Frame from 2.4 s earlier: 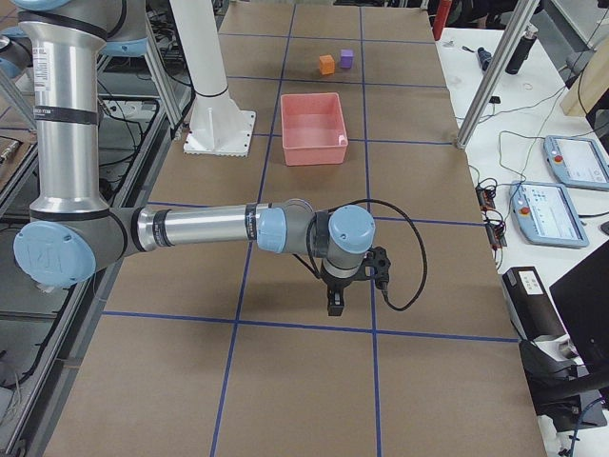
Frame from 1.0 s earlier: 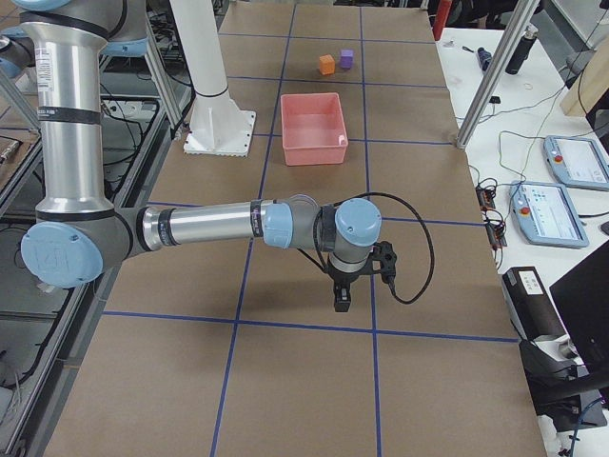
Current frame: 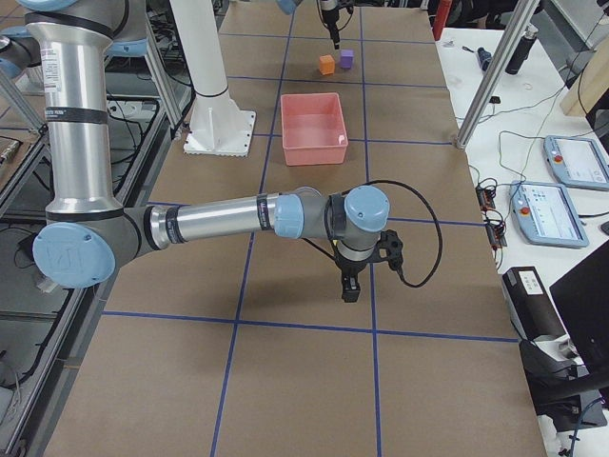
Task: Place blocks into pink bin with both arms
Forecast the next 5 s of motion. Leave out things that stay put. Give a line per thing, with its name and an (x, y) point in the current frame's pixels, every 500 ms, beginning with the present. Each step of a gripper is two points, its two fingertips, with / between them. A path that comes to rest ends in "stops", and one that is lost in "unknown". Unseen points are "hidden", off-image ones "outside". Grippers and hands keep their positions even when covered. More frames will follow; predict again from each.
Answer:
orange block: (326, 65) (326, 65) (326, 65) (326, 65) (330, 62) (335, 58) (339, 56) (338, 61) (337, 66) (337, 71) (335, 76)
robot's left gripper: (330, 39)/(334, 49) (323, 46)/(326, 56) (323, 52)/(327, 62) (323, 58)/(327, 69) (322, 63)/(325, 69) (326, 54)/(329, 60) (337, 53)/(341, 58) (346, 53)/(351, 58) (339, 61)/(347, 66) (329, 74)/(338, 79) (329, 77)/(337, 81)
robot's right gripper: (342, 264)/(346, 296) (342, 262)/(348, 293) (342, 262)/(348, 294) (343, 261)/(348, 293) (342, 256)/(349, 286) (349, 246)/(359, 275) (354, 225)/(361, 252) (344, 208)/(343, 234) (324, 208)/(320, 232) (306, 206)/(300, 228) (296, 210)/(290, 230)

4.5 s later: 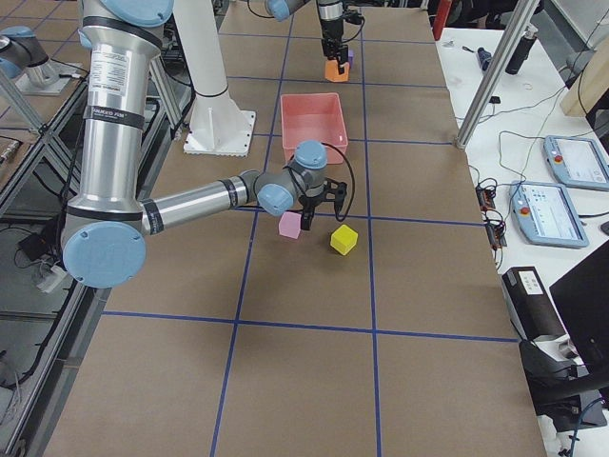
orange block: (337, 70) (335, 76) (333, 82) (328, 109) (323, 136) (322, 141) hidden hidden (322, 141) stops
pink block: (290, 226) (290, 226) (290, 226) (292, 224) (294, 222) (302, 205) (323, 162) (326, 126) (325, 109) (321, 115) (316, 121)
robot's left gripper: (330, 74)/(338, 78) (329, 77)/(337, 81) (328, 81)/(336, 85) (327, 93)/(335, 98) (325, 92)/(336, 99) (329, 70)/(337, 79) (344, 45)/(347, 57) (352, 30)/(353, 42) (355, 28)/(353, 39) (359, 31)/(358, 42) (360, 35)/(360, 45)
robot's right gripper: (307, 205)/(301, 227) (296, 209)/(291, 230) (292, 213)/(287, 233) (291, 214)/(286, 234) (292, 216)/(289, 229) (303, 195)/(299, 210) (324, 153)/(321, 167) (329, 104)/(327, 118) (315, 96)/(315, 107) (310, 94)/(311, 105) (310, 95)/(311, 106)

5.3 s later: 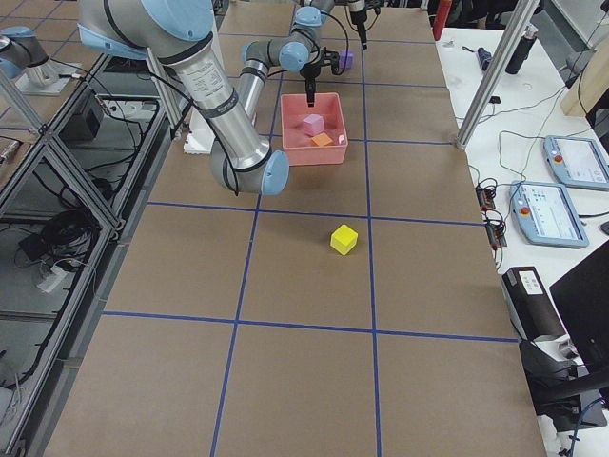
purple block: (346, 59) (346, 59) (346, 59) hidden hidden hidden hidden (350, 45) (340, 57) (327, 71) (319, 81)
robot's left gripper: (360, 41)/(362, 50) (355, 46)/(357, 55) (348, 48)/(348, 58) (345, 50)/(345, 59) (344, 54)/(344, 60) (343, 53)/(343, 58) (343, 44)/(343, 50) (349, 40)/(350, 45) (335, 55)/(338, 60) (322, 69)/(325, 75) (317, 75)/(320, 81)
robot's right gripper: (310, 89)/(310, 106) (314, 84)/(313, 101) (332, 88)/(330, 105) (347, 110)/(348, 127) (353, 132)/(356, 150) (355, 149)/(361, 168) (347, 178)/(356, 197) (347, 202)/(359, 222) (343, 215)/(359, 234) (338, 222)/(357, 239) (333, 223)/(353, 240)

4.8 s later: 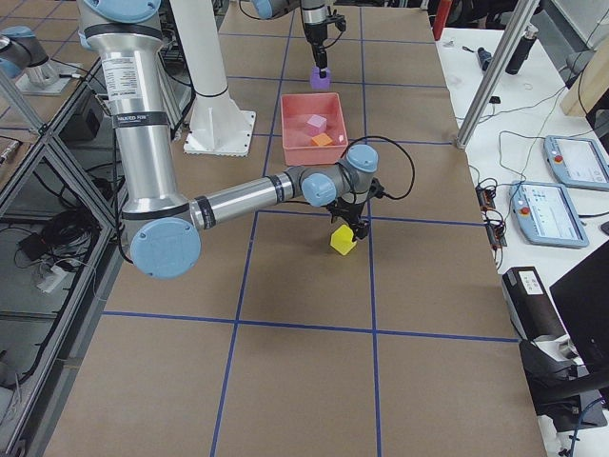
purple block: (321, 78) (317, 84) (312, 97) (307, 115) (301, 133) hidden hidden hidden (298, 142) stops
yellow block: (344, 239) (344, 239) (345, 231) (348, 217) (351, 203) (353, 167) (347, 128) (331, 117) (316, 109) (313, 120) (310, 131)
robot's left gripper: (319, 73)/(322, 78) (315, 79)/(318, 84) (311, 83)/(314, 88) (310, 79)/(314, 88) (316, 74)/(320, 83) (333, 64)/(336, 74) (348, 47)/(348, 60) (355, 29)/(353, 43) (356, 17)/(353, 31) (359, 4)/(353, 19) (359, 1)/(352, 15)
robot's right gripper: (334, 222)/(353, 239) (335, 225)/(354, 242) (335, 230)/(353, 247) (335, 230)/(352, 246) (344, 214)/(354, 226) (353, 159)/(357, 173) (348, 111)/(347, 124) (327, 101)/(325, 113) (314, 101)/(313, 113) (309, 99)/(306, 116) (320, 110)/(318, 127)

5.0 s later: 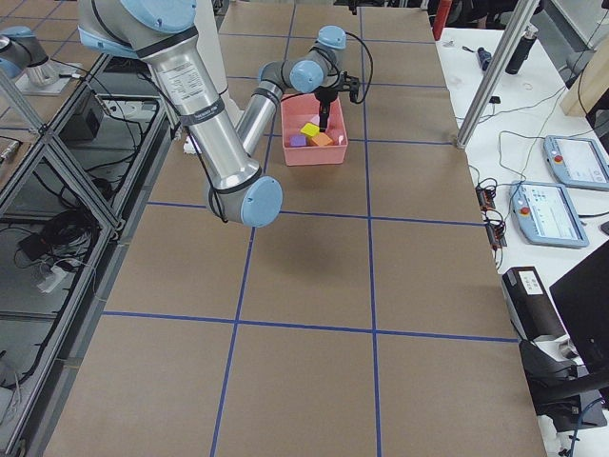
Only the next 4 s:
robot's left gripper: (359, 0)/(352, 14) outside/(351, 12) outside/(341, 3) outside stops
robot's right gripper: (321, 112)/(320, 130) (339, 173)/(347, 192) (352, 232)/(361, 258) (351, 287)/(360, 319) (345, 301)/(354, 335) (350, 283)/(355, 318) (347, 271)/(351, 304) (344, 272)/(348, 304) (343, 269)/(347, 301)

